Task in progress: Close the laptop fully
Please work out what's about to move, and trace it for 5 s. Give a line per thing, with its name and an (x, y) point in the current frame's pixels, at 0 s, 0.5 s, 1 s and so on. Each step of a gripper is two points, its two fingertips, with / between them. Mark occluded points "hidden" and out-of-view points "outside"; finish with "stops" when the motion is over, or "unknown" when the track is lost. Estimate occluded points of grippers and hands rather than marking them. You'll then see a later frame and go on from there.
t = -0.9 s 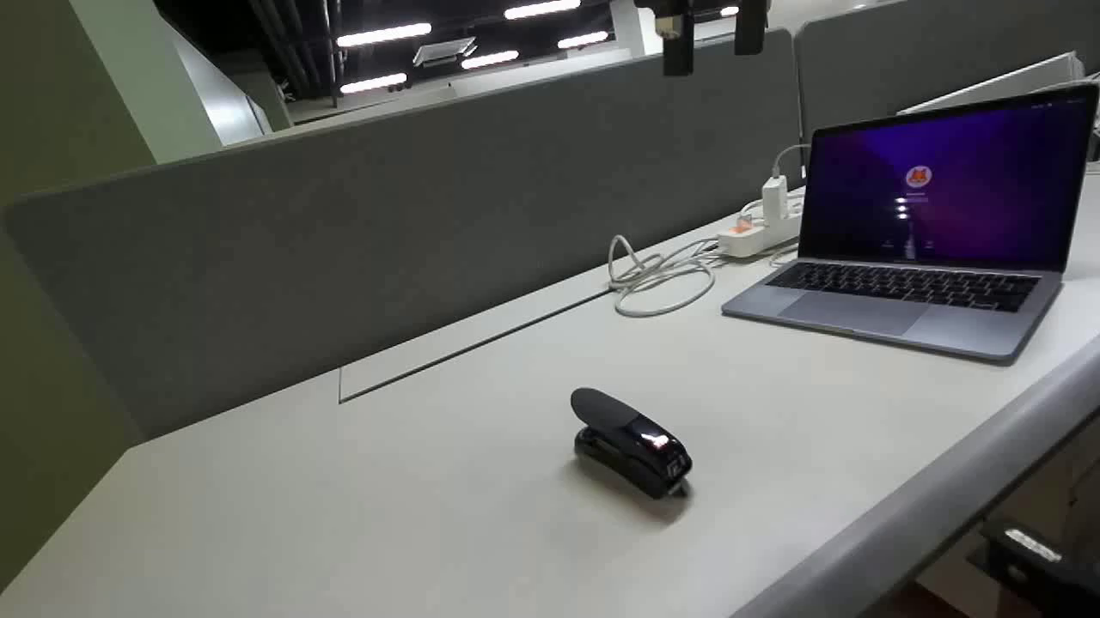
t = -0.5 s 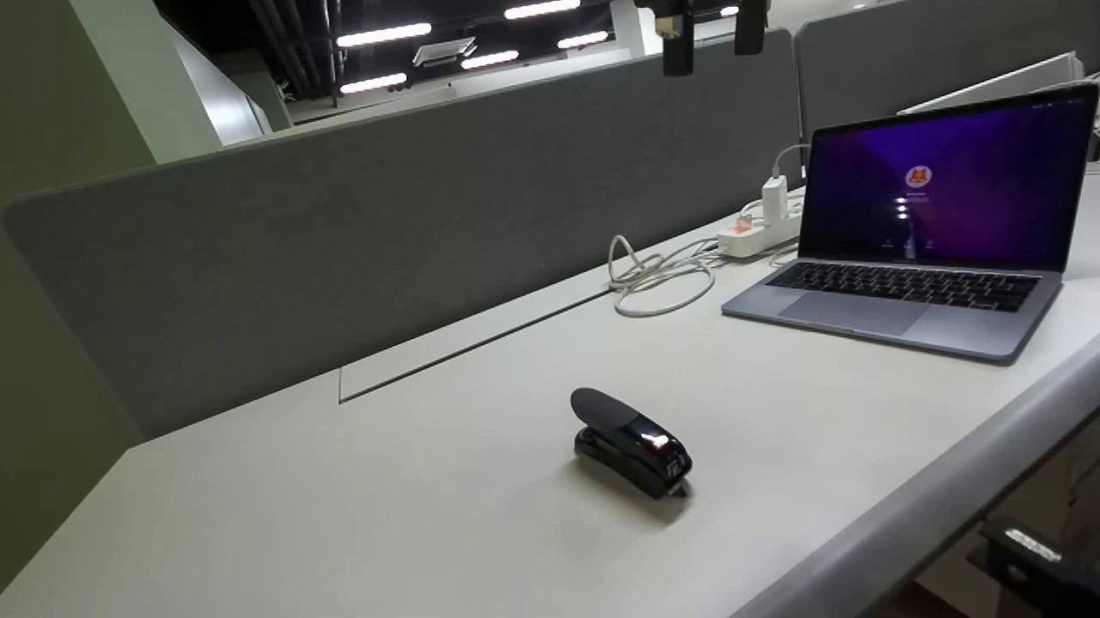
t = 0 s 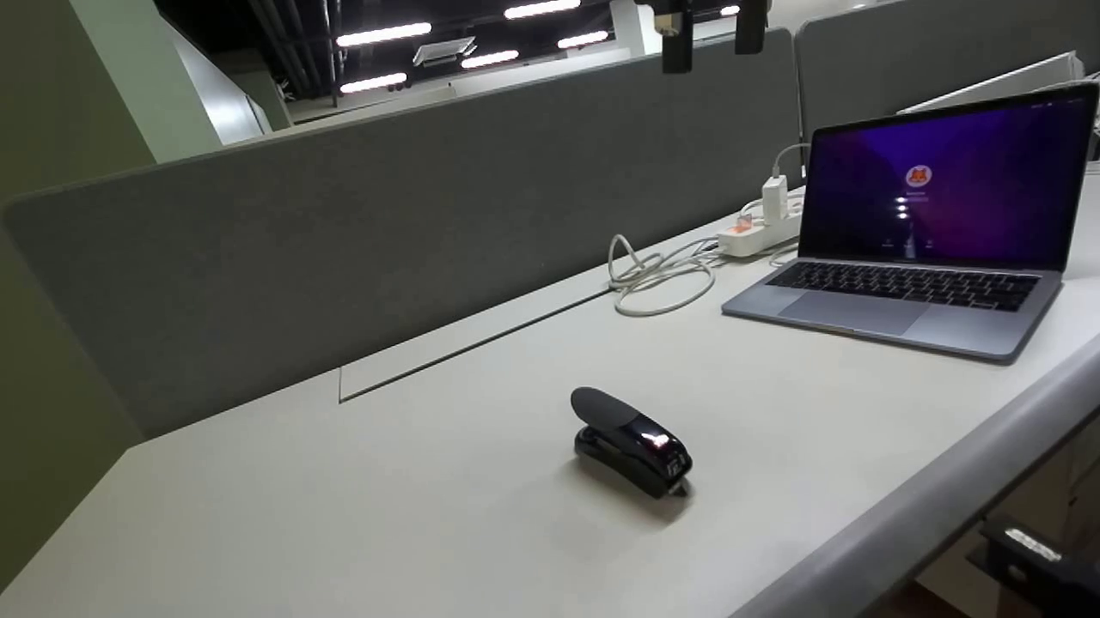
black robot gripper: (677, 70)/(748, 51) (762, 53)/(826, 47) (897, 12)/(960, 0) (922, 10)/(983, 0) (941, 13)/(991, 7) (956, 21)/(988, 21) (959, 27)/(987, 33) (975, 57)/(1010, 60) (965, 88)/(1001, 87) (941, 119)/(975, 114) (904, 129)/(928, 120)

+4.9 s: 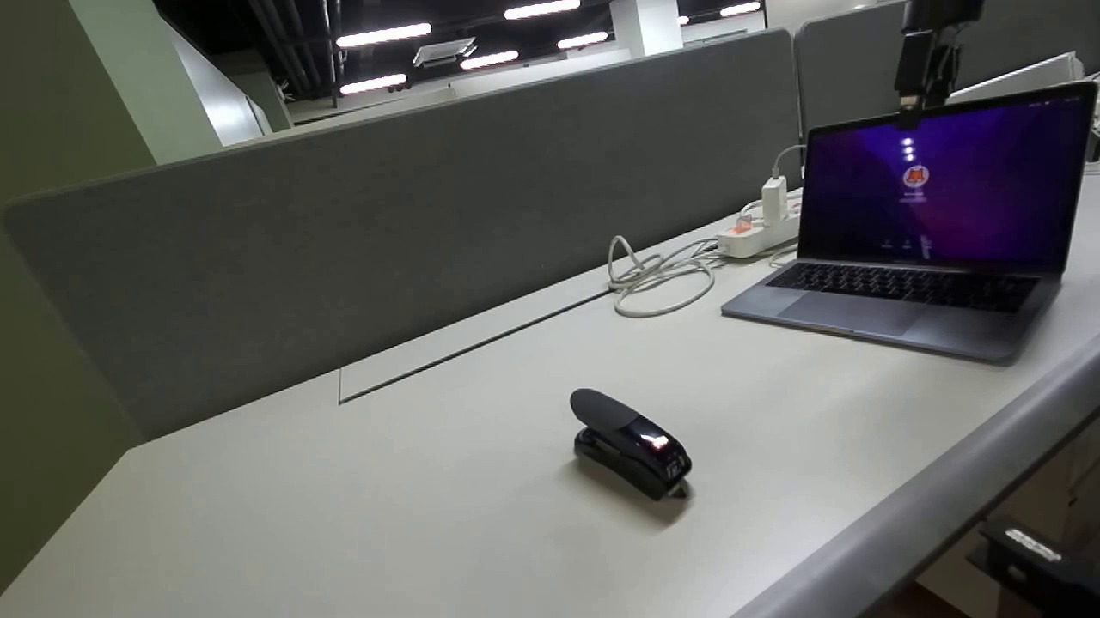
gray laptop: (918, 227) (915, 225) (906, 237) (899, 258) (897, 272) (895, 287) (894, 296) (894, 301) stops
black robot gripper: (906, 127)/(932, 118) (891, 145)/(907, 133) (864, 161)/(875, 148) (853, 186)/(846, 177) (859, 205)/(844, 199) (852, 231)/(842, 225) (846, 251)/(840, 245) (847, 276)/(835, 269) (853, 308)/(836, 300) (847, 317)/(830, 309) (833, 310)/(819, 303)

